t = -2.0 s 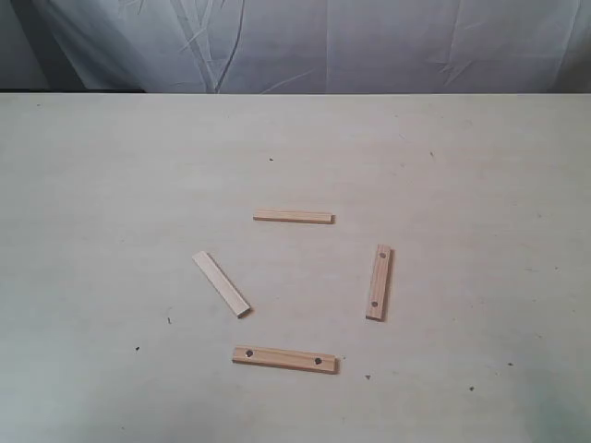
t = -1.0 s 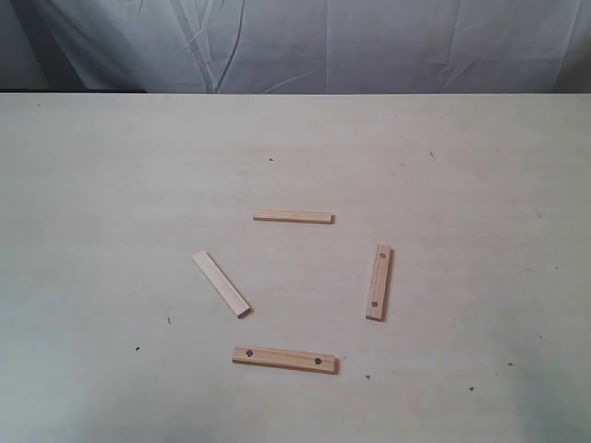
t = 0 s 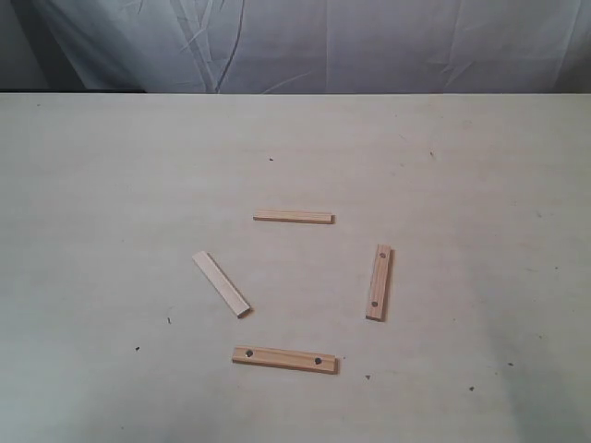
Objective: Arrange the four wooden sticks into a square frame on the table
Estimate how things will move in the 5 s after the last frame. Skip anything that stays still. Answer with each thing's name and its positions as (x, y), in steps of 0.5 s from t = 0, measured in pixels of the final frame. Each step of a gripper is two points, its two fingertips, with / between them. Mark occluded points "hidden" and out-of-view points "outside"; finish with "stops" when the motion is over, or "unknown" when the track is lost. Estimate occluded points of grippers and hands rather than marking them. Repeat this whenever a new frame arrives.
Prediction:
wooden stick with two dots: (379, 282) (379, 282) (379, 282) (379, 282) (379, 282) (379, 282) (379, 282) (371, 275) (347, 254) (322, 232) (319, 231)
robot's right gripper: outside outside outside (536, 194)/(536, 194) (369, 237)/(369, 237) (350, 266)/(367, 267) (365, 265)/(394, 267) (362, 280)/(390, 283) (360, 249)/(379, 249) (311, 219)/(329, 218) (308, 234)/(325, 234)

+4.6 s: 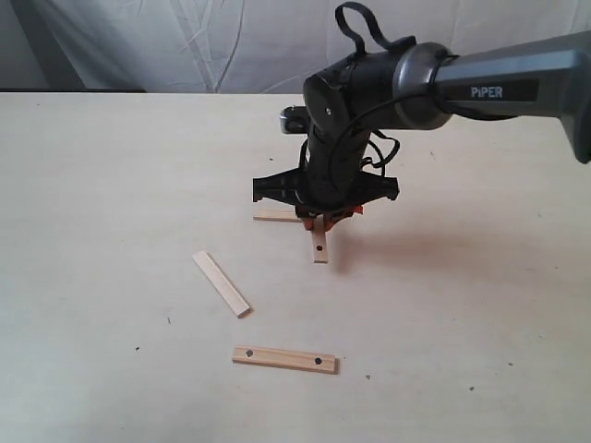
robot's left gripper: outside outside outside outside outside outside outside (167, 244)/(167, 244) (225, 259)/(225, 259) (256, 281)/(257, 281) (248, 302)/(249, 302)
robot's right gripper: (309, 225)/(326, 224) (311, 232)/(328, 233) (307, 230)/(337, 231) (367, 193)/(368, 193) (455, 222)/(456, 222) (436, 213)/(437, 213) (436, 213)/(436, 213) (434, 207)/(435, 207) stops

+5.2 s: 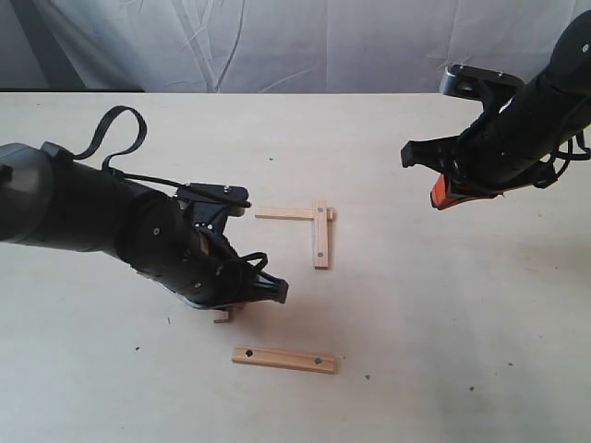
wooden stick with two dots: (321, 234) (321, 234) (321, 234) (321, 234) (321, 234) (322, 235) (322, 235) (321, 237) (315, 245) hidden hidden
plain wooden stick: (222, 282) (222, 282) (222, 282) (229, 260) (245, 216) (250, 221) (256, 226) (260, 230) stops
robot's left gripper: (246, 302)/(246, 302) (221, 239)/(222, 239) (207, 277)/(238, 280) (218, 284)/(235, 287) (254, 203)/(272, 206) (273, 233)/(289, 236) (265, 230)/(281, 233) (260, 230)/(276, 233) (202, 192)/(226, 200) (112, 166)/(113, 166) (135, 160)/(136, 160)
robot's right gripper: (434, 203)/(435, 203) (434, 203)/(435, 203) (434, 200)/(434, 200) (432, 197)/(433, 198) (433, 194)/(434, 194) (433, 193)/(434, 193) (433, 193)/(434, 193) (433, 193)/(434, 193) (412, 198)/(413, 198) (294, 292)/(294, 292) (276, 388)/(293, 345)

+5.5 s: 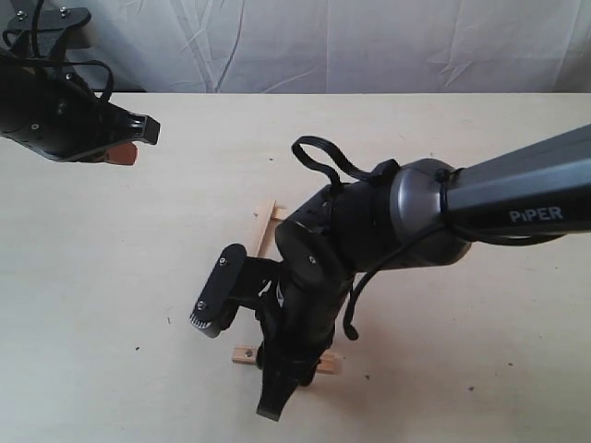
wooden stick with two dots: (284, 360) (270, 299) (263, 251) (283, 253) stops
robot's left gripper: (136, 157)/(136, 157) (138, 156)/(138, 156) (139, 154)/(139, 154) (140, 149)/(141, 149) (141, 146)/(142, 146) (142, 147)/(142, 147) (116, 162)/(117, 162) (37, 121)/(37, 121) (7, 124)/(7, 124) stops
robot's right gripper: (276, 383)/(290, 343) (281, 381)/(288, 361) (269, 251)/(277, 235) (282, 268)/(288, 252) (275, 262)/(281, 247) (281, 245)/(291, 224) (466, 204)/(466, 204) (582, 156)/(583, 156) outside outside outside

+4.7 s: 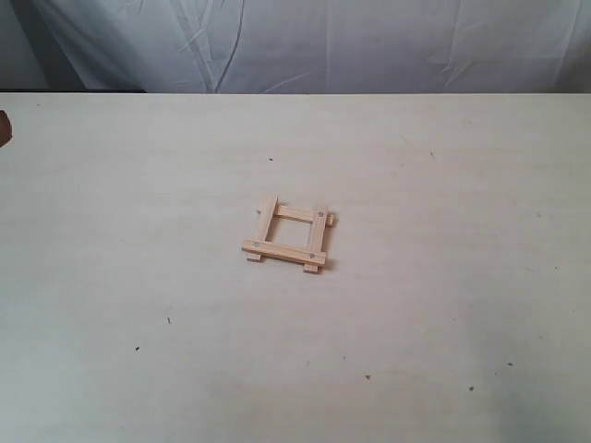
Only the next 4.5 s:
robot's left gripper: (7, 125)/(7, 125) (7, 125)/(7, 125) (7, 125)/(7, 125) (7, 125)/(7, 125) (1, 130)/(2, 130) outside stops

